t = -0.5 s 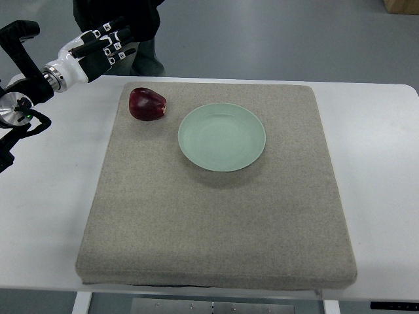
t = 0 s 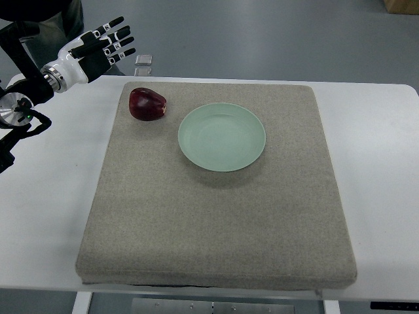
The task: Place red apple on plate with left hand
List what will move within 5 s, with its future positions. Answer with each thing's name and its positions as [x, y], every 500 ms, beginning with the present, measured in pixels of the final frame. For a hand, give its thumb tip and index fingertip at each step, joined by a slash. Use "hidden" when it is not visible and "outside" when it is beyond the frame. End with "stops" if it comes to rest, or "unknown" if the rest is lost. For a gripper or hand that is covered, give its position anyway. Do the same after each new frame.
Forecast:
red apple: [147, 104] [147, 104] [147, 104] [147, 104] [147, 104] [153, 105] [190, 96] [218, 115] [222, 126] [225, 127] [226, 127]
black and white robot hand: [128, 30]/[122, 19] [132, 60]/[133, 38] [135, 90]/[143, 57] [138, 120]/[153, 77] [143, 124]/[159, 87] [152, 123]/[166, 94] [186, 115]/[204, 84] [212, 133]/[233, 103] [217, 140]/[237, 108] [227, 118]/[239, 67] [200, 90]/[205, 46]

